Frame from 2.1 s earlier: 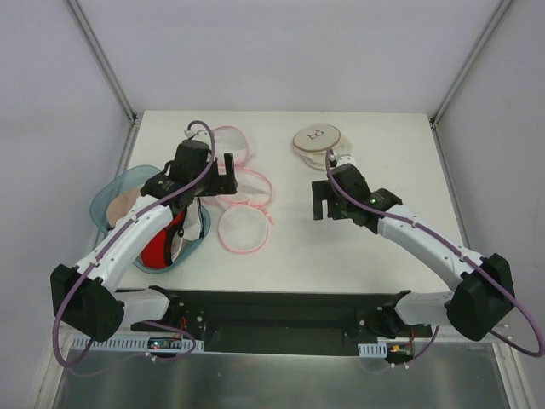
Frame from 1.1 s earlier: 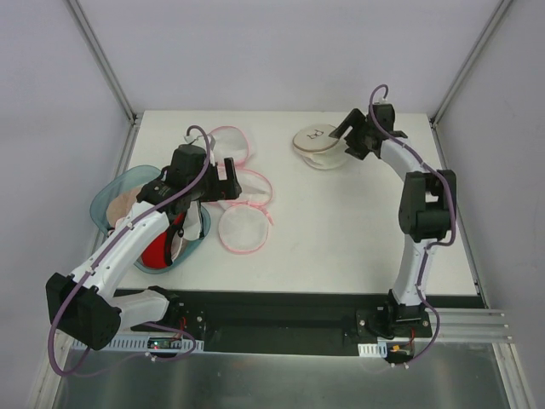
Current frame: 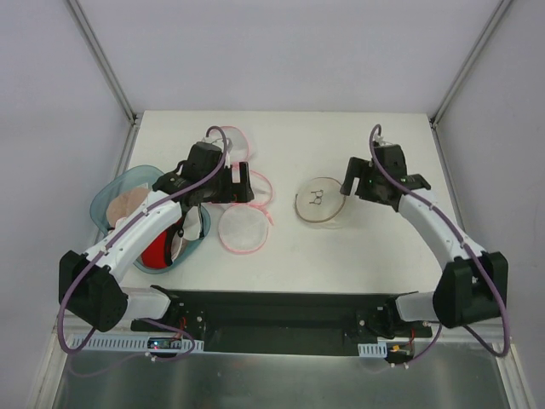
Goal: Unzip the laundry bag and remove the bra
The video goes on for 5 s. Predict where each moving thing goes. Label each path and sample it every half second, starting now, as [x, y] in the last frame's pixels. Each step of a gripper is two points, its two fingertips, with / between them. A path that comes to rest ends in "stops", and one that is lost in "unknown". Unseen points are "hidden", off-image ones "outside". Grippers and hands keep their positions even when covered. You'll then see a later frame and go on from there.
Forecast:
white mesh laundry bag with beige zipper: [324, 203] [324, 194] [324, 184] [331, 185] [331, 181] [320, 179] [314, 187] [309, 187] [308, 194] [312, 203] [318, 208]
robot's left gripper: [225, 195]/[253, 195] [225, 195]/[254, 196] [239, 195]/[265, 201] [242, 196]/[269, 203] [246, 199]/[272, 206] [258, 195]/[282, 209] [272, 193]/[284, 223] [284, 183]/[290, 212] [293, 189]/[293, 190] [298, 182]/[298, 183] [305, 197]/[305, 198]
robot's right gripper: [342, 190]/[368, 196] [334, 210]/[335, 210] [320, 171]/[345, 170] [326, 203]/[351, 210] [330, 199]/[331, 199] [319, 184]/[319, 184] [320, 188]/[320, 188] [316, 186]/[317, 186] [316, 185]/[317, 185] [322, 174]/[338, 185] [345, 179]/[351, 180]

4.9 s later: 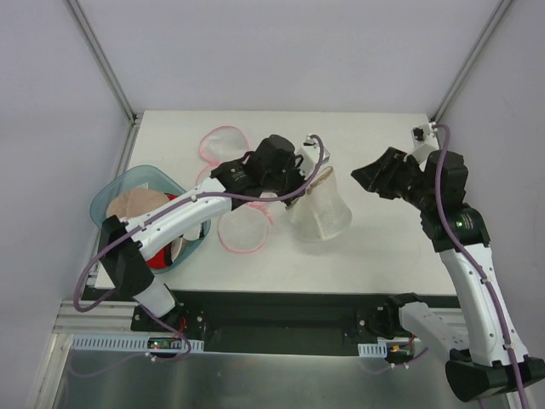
white mesh laundry bag with beige zipper: [319, 207] [313, 213] [314, 216] [316, 217] [317, 217] [315, 216] [311, 215] [309, 213] [321, 202] [324, 201] [326, 207]
robot's left gripper: [304, 191]/[305, 192] [303, 199]/[304, 200] [306, 202]/[307, 202] [306, 202]/[307, 202] [307, 202]/[308, 203] [308, 202]/[308, 203] [304, 203]/[305, 204] [299, 204]/[299, 205] [289, 198]/[305, 219] [308, 177]/[326, 194] [319, 189]/[322, 191]
robot's right gripper: [352, 173]/[363, 175] [324, 197]/[330, 197] [311, 200]/[319, 201] [307, 198]/[314, 198] [309, 196]/[311, 197] [318, 190]/[318, 190] [324, 178]/[324, 178] [326, 178]/[326, 179] [335, 180]/[335, 180] [330, 185]/[330, 185] [329, 186]/[329, 186]

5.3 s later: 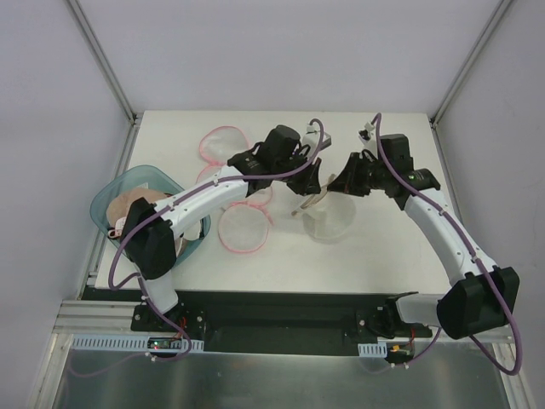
white mesh laundry bag with beige zipper: [326, 210] [322, 209] [318, 207] [316, 210] [319, 214] [323, 214] [316, 215] [301, 220] [296, 224] [298, 223] [301, 221]
pale green bra: hidden hidden hidden hidden hidden hidden [319, 220] [303, 229] [295, 234] [296, 234] [300, 232]
robot's left gripper: [321, 190]/[321, 190] [307, 198]/[307, 198] [302, 183]/[318, 205] [321, 181]/[336, 202] [327, 197]/[328, 198] [322, 200]/[322, 200] [314, 195]/[314, 195] [293, 188]/[293, 189] [300, 194]/[300, 195] [301, 191]/[301, 191] [293, 184]/[294, 185]
robot's right gripper: [330, 188]/[331, 188] [331, 181]/[331, 181] [342, 186]/[342, 186] [337, 188]/[338, 189] [338, 190]/[338, 190] [344, 188]/[344, 188] [333, 184]/[333, 184] [353, 170]/[353, 170] [336, 175]/[349, 180] [322, 201]/[331, 201] [330, 200]/[330, 200]

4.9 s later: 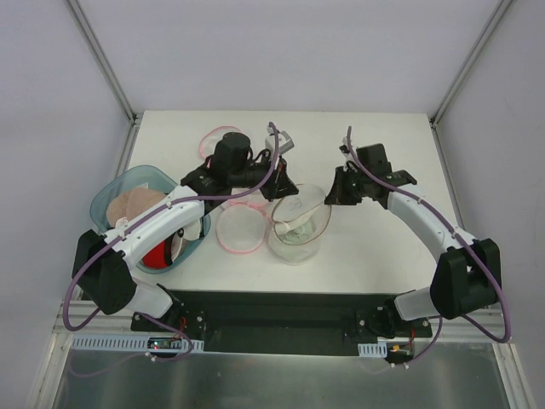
white mesh laundry bag with beige zipper: [299, 223] [306, 219] [311, 217] [313, 217] [312, 215] [312, 218] [313, 225] [314, 228] [315, 228] [316, 226] [324, 225]
pale green bra: [297, 233] [305, 231] [310, 232] [313, 234] [315, 230] [315, 233] [316, 237] [317, 239] [318, 239] [318, 234] [324, 214]
robot's left gripper: [298, 188]/[299, 189] [280, 180]/[280, 180] [294, 178]/[294, 178] [308, 181]/[309, 182] [302, 176]/[302, 177] [300, 181]/[301, 181] [299, 210]/[299, 210] [300, 205]/[301, 205] [299, 203]/[300, 203] [299, 202]/[299, 202] [295, 204]/[295, 204]
robot's right gripper: [327, 202]/[327, 202] [332, 200]/[332, 200] [335, 198]/[335, 198] [330, 203]/[333, 204] [338, 185]/[345, 185] [311, 222]/[321, 221] [319, 238]/[329, 237] [306, 232]/[314, 231] [321, 246]/[337, 243] [325, 244]/[325, 244] [333, 202]/[333, 202]

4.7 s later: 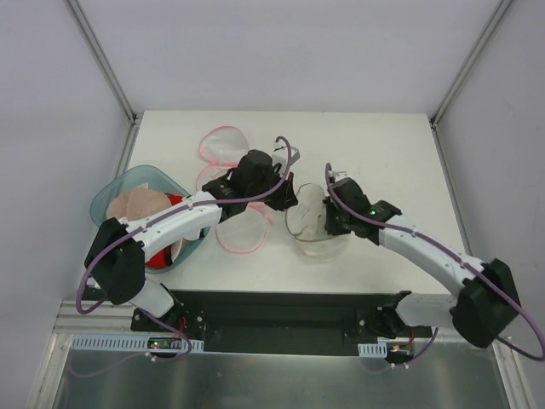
white mesh laundry bag with beige zipper: [317, 223] [330, 226] [341, 217] [337, 210] [326, 209] [326, 209] stops
pale green bra: [318, 228] [328, 203] [336, 166] [345, 131] [347, 129] [336, 142] [329, 149] [303, 145] [257, 138] [211, 162] [170, 210]
robot's left gripper: [297, 201]/[298, 201] [294, 205]/[295, 205] [307, 209]/[308, 209] [308, 204]/[308, 205] [291, 170]/[314, 177] [290, 165]/[308, 190] [320, 154]/[335, 177] [327, 163]/[328, 163] [272, 132]/[273, 132] [182, 134]/[183, 134] [154, 189]/[155, 188]
robot's right gripper: [327, 227]/[328, 227] [337, 198]/[337, 198] [348, 157]/[349, 157] [343, 128]/[343, 128] [355, 127]/[355, 127] [341, 144]/[341, 144] [336, 145]/[336, 145] [333, 146]/[338, 151] [334, 142]/[352, 152] [333, 148]/[351, 159] [328, 155]/[346, 165]

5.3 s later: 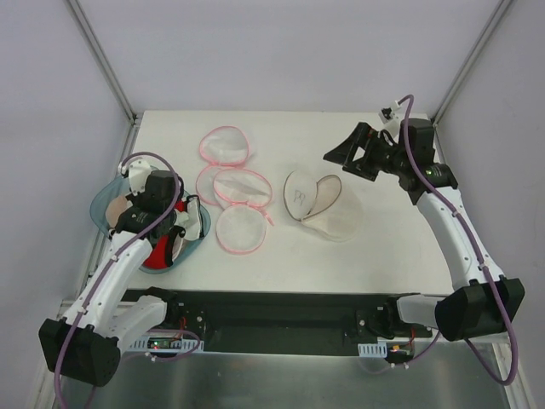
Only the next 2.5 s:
robot's left gripper: [148, 206]/[148, 205] [143, 222]/[143, 221] [139, 214]/[158, 202] [126, 200]/[154, 183] [186, 171]/[219, 169] [233, 181]/[261, 187]
robot's right gripper: [325, 157]/[343, 167] [324, 158]/[342, 169] [323, 158]/[341, 169] [323, 158]/[340, 169] [343, 168]/[368, 177] [372, 190]/[403, 199]

